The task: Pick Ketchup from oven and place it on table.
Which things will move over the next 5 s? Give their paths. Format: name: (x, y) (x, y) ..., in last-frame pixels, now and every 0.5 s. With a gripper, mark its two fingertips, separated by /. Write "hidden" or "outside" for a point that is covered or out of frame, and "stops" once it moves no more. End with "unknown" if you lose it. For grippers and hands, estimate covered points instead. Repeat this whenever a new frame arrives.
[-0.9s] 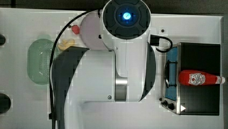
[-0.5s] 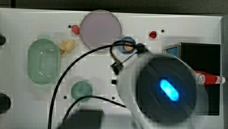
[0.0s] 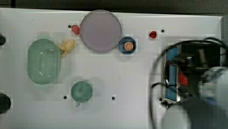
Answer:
red ketchup bottle: (200, 78) (200, 78) (200, 78) (202, 78) (203, 78) hidden hidden hidden hidden (126, 55) hidden
gripper: (186, 90)/(178, 65) (201, 86)/(197, 63) (206, 94)/(207, 75) (201, 86)/(203, 68) (204, 82)/(204, 69) (198, 83)/(196, 67) (149, 59)/(141, 43) (118, 64)/(108, 54) (127, 75)/(120, 67) (128, 76)/(119, 65) (126, 56)/(115, 41)

